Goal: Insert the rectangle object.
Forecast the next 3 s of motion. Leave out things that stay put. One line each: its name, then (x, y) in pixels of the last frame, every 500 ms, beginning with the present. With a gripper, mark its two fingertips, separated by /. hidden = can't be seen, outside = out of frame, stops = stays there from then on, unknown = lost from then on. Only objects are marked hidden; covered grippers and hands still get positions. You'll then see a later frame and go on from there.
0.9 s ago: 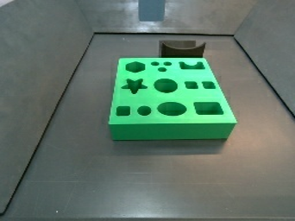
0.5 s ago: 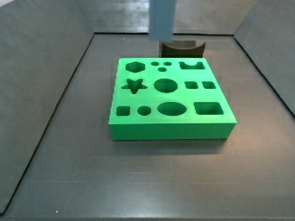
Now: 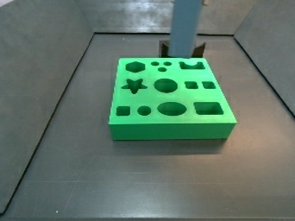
blue rectangular block: (184, 25) (192, 44) (199, 62) (206, 79) (212, 84) (215, 87) (213, 88)
robot gripper: (199, 19)/(175, 16) (207, 41)/(184, 36) (215, 62)/(193, 57) (221, 81)/(202, 74) (225, 89)/(209, 80) (226, 94)/(212, 85) (223, 96)/(209, 86)

